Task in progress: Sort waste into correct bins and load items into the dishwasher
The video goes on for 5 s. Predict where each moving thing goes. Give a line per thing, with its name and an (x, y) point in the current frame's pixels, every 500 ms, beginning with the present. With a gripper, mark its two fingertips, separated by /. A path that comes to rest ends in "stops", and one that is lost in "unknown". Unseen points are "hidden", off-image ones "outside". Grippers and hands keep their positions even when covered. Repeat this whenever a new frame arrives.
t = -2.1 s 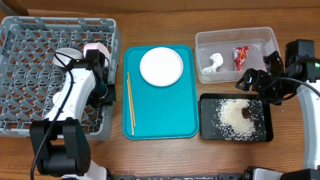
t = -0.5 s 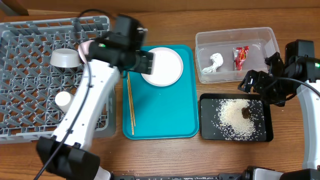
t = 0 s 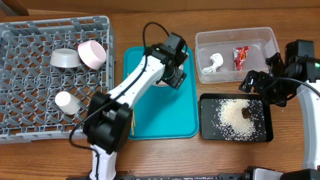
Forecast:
wooden chopstick: (130, 107) (130, 107) (130, 107) (130, 107) (136, 104) (137, 98) (154, 100) (187, 111) (180, 105) (174, 100) (163, 85)
wooden chopstick: (131, 99) (131, 99) (131, 99) (131, 99) (137, 98) (137, 92) (148, 91) (166, 93) stops
robot's left gripper: (164, 73)/(179, 83) (144, 90)/(164, 92) (127, 97)/(149, 89) (127, 112)/(147, 103) (136, 109)/(140, 107) (139, 104)/(141, 104) (136, 96)/(136, 96) (128, 89)/(134, 88) (163, 96)/(176, 103) (162, 100)/(173, 108) (169, 109)/(169, 109)

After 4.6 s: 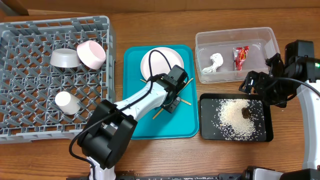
wooden chopstick: (173, 98) (161, 82) (139, 66) (119, 83) (100, 100) stops
wooden chopstick: (166, 93) (166, 93) (166, 94) (166, 94) (166, 94) (166, 94) (166, 94) (166, 94) (166, 94) (164, 95) (153, 93)
robot's left gripper: (163, 100)/(171, 106) (168, 108)/(168, 108) (131, 74)/(131, 74) (101, 90)/(102, 89) (103, 85)/(117, 82) (152, 91)/(166, 89) (162, 102)/(176, 100) (167, 102)/(177, 100) (165, 101)/(176, 98) (163, 101)/(173, 98) (162, 106)/(162, 106)

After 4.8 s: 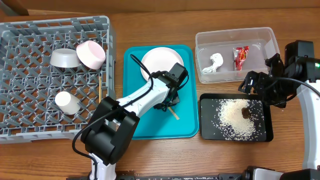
wooden chopstick: (161, 97) (141, 87) (121, 78) (103, 80) hidden hidden hidden hidden hidden hidden hidden
white round plate: (162, 66) (165, 66) (169, 65) stops
robot's left gripper: (161, 104)/(167, 103) (157, 109)/(157, 109) (133, 88)/(133, 88) (104, 85)/(104, 85) (100, 89)/(114, 88) (140, 97)/(152, 98) (154, 108)/(163, 108) (155, 111)/(162, 111) (156, 111)/(163, 111) (156, 113)/(160, 113) (156, 111)/(159, 111)

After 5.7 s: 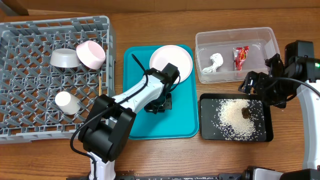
white round plate: (171, 64) (171, 64) (171, 64) (171, 64) (171, 64) (171, 64) (171, 64) (171, 64) (171, 71) (161, 82) (157, 87)
robot's left gripper: (158, 111)/(158, 111) (151, 100)/(151, 100) (113, 91)/(113, 91) (134, 88)/(134, 88) (168, 85)/(169, 85) (208, 102)/(214, 106) (188, 84)/(198, 89) (172, 66)/(183, 71) (163, 86)/(163, 87) (141, 95)/(144, 95) (144, 83)/(155, 85)
robot's right gripper: (239, 90)/(262, 99) (239, 90)/(262, 99) (239, 90)/(262, 99) (240, 91)/(262, 100) (256, 90)/(277, 104) (265, 90)/(285, 107) stops

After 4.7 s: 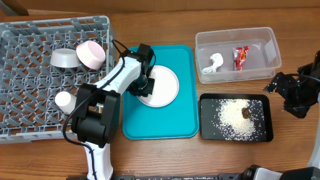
white round plate: (157, 87) (157, 87) (158, 88) (159, 90) (156, 92) (149, 95) (133, 91) (117, 85) (103, 81) (103, 84) (103, 84)
robot's left gripper: (142, 95)/(146, 96) (154, 79)/(168, 82) (161, 96)/(171, 101) (163, 104)/(171, 107) (168, 99)/(179, 105) (166, 108)/(166, 108) (162, 70)/(162, 70) (123, 63)/(123, 63) (101, 79)/(115, 72) (83, 85)/(107, 78) (76, 97)/(103, 90)
robot's right gripper: (264, 90)/(284, 108) (264, 90)/(284, 108) (264, 90)/(284, 108) (263, 90)/(284, 108) (263, 90)/(285, 108) (263, 90)/(284, 108) (263, 90)/(284, 108) (263, 90)/(284, 108) (263, 90)/(285, 108) (233, 73)/(256, 81) (218, 72)/(243, 74)

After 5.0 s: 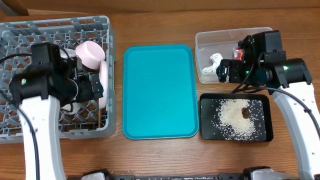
robot's left gripper: (76, 97)/(103, 90) (70, 121)/(105, 123) (80, 145)/(113, 147) (81, 145)/(113, 147) (81, 145)/(114, 147) (81, 145)/(114, 147) (81, 145)/(114, 147) (81, 145)/(114, 147) (91, 113)/(120, 120) (89, 99)/(118, 102) (91, 105)/(118, 106)
robot's right gripper: (218, 72)/(243, 74) (230, 91)/(258, 92) (229, 94)/(257, 95) (228, 83)/(254, 83) (234, 96)/(261, 91) (223, 106)/(249, 99) stops

